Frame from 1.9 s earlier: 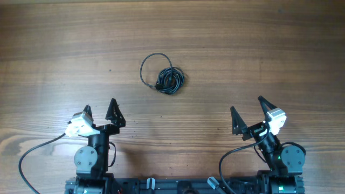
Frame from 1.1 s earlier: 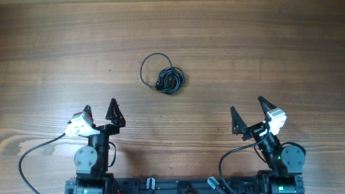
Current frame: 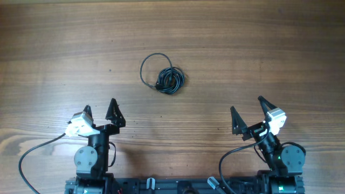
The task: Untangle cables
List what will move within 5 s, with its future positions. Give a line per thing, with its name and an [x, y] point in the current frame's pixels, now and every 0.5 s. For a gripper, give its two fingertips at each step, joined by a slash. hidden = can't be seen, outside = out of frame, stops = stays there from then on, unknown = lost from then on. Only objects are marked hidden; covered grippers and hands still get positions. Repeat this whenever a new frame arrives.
robot's left gripper: [88, 106]/[112, 99] [88, 106]/[112, 99] [89, 106]/[112, 99] [93, 102]/[119, 98] [90, 79]/[118, 72] [85, 61]/[115, 51] [94, 57]/[123, 47] [135, 63]/[154, 56] [159, 61]/[178, 55] [171, 61]/[173, 60] [170, 36]/[170, 36]
robot's right gripper: [232, 108]/[258, 97] [232, 108]/[258, 97] [232, 107]/[259, 96] [229, 109]/[255, 96] [230, 96]/[255, 82] [223, 72]/[243, 58] [229, 53]/[241, 49] [222, 52]/[234, 51] [218, 55]/[234, 55] [219, 55]/[236, 56] [220, 55]/[237, 56]

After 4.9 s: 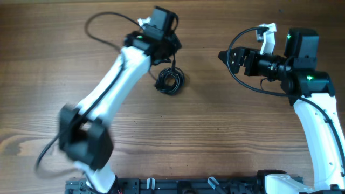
black cable bundle: [168, 77] [158, 70] [158, 71] [196, 59] [194, 83] [192, 89] [192, 89] [192, 89] [191, 90] [187, 92] [182, 89]
robot's left gripper: [171, 44]/[172, 44] [174, 41]/[174, 41] [176, 44]/[176, 44] [208, 27]/[208, 27] [169, 61]/[169, 61] [140, 83]/[162, 71] [153, 67]/[173, 65] [185, 82]/[198, 87] [197, 93]/[207, 102] [200, 98]/[202, 100] [202, 94]/[203, 94]
robot's right gripper: [220, 55]/[237, 56] [220, 55]/[237, 56] [220, 54]/[238, 56] [221, 52]/[239, 54] [222, 53]/[241, 55] [223, 53]/[242, 56] [225, 52]/[245, 55] stops

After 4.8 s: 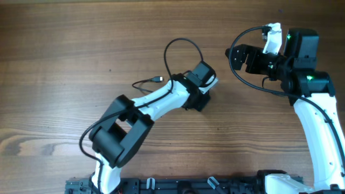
black cable bundle: [184, 94] [179, 83] [174, 72] [172, 72] [171, 71] [170, 70] [173, 70] [178, 67] [179, 59] [179, 53] [181, 55]
robot's left gripper: [200, 99]/[201, 100] [194, 76]/[194, 76] [184, 70]/[184, 69] [184, 69]/[185, 69] [184, 69]/[184, 68] [183, 68]/[183, 67] [182, 68]/[183, 67] [186, 65]/[186, 65] [183, 60]/[183, 60] [184, 52]/[184, 52] [191, 58]/[191, 58]
robot's right gripper: [227, 52]/[248, 55] [227, 52]/[247, 55] [218, 48]/[230, 49] [200, 54]/[205, 53] [185, 60]/[190, 59] [184, 58]/[186, 58] [186, 58]/[186, 58] [220, 57]/[220, 57] [233, 50]/[233, 50] [210, 45]/[216, 46] [199, 48]/[203, 47]

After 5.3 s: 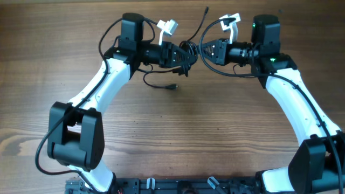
black cable bundle: [184, 59] [185, 60] [185, 62] [185, 62] [184, 62] [182, 61] [183, 62] [186, 63] [190, 65] stops
robot's right gripper: [196, 49]/[198, 49] [202, 44]/[206, 43] [198, 52]/[200, 52] [202, 43]/[206, 43] [196, 55]/[199, 55] [195, 54]/[196, 54] [216, 49]/[216, 49] [254, 62]/[254, 62] [241, 47]/[247, 50] [209, 45]/[214, 48] [202, 52]/[205, 54]

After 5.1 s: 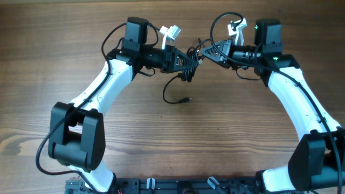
black cable bundle: [190, 65] [198, 63] [208, 61] [200, 59] [198, 58] [197, 57] [198, 58] [201, 59] [204, 60] [206, 61] [205, 65]
robot's right gripper: [202, 52]/[204, 54] [241, 40]/[241, 40] [273, 34]/[273, 34] [292, 32]/[293, 41] [228, 45]/[234, 53] [210, 41]/[217, 48] [210, 46]/[211, 47] [230, 49]/[230, 49] [265, 56]/[265, 57] [241, 43]/[252, 48] [211, 41]/[218, 42]

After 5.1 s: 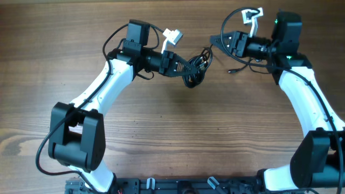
black cable bundle: [204, 66] [204, 67] [203, 68] [203, 66] [205, 64] [206, 64] [201, 68] [192, 71] [185, 73] [178, 74] [176, 74]
robot's left gripper: [196, 71]/[196, 71] [196, 71]/[196, 71] [195, 70]/[196, 70] [192, 72]/[192, 72] [191, 72]/[192, 72] [196, 71]/[196, 71] [190, 73]/[191, 73] [180, 83]/[192, 78] [149, 68]/[161, 60] [144, 75]/[158, 69] [158, 87]/[170, 84]
robot's right gripper: [211, 40]/[217, 40] [208, 49]/[212, 52] [203, 49]/[204, 50] [216, 49]/[217, 50] [235, 45]/[235, 46] [223, 34]/[234, 39] [228, 48]/[246, 60] [229, 49]/[248, 61] [215, 52]/[234, 61] [183, 67]/[201, 72] [192, 64]/[208, 71]

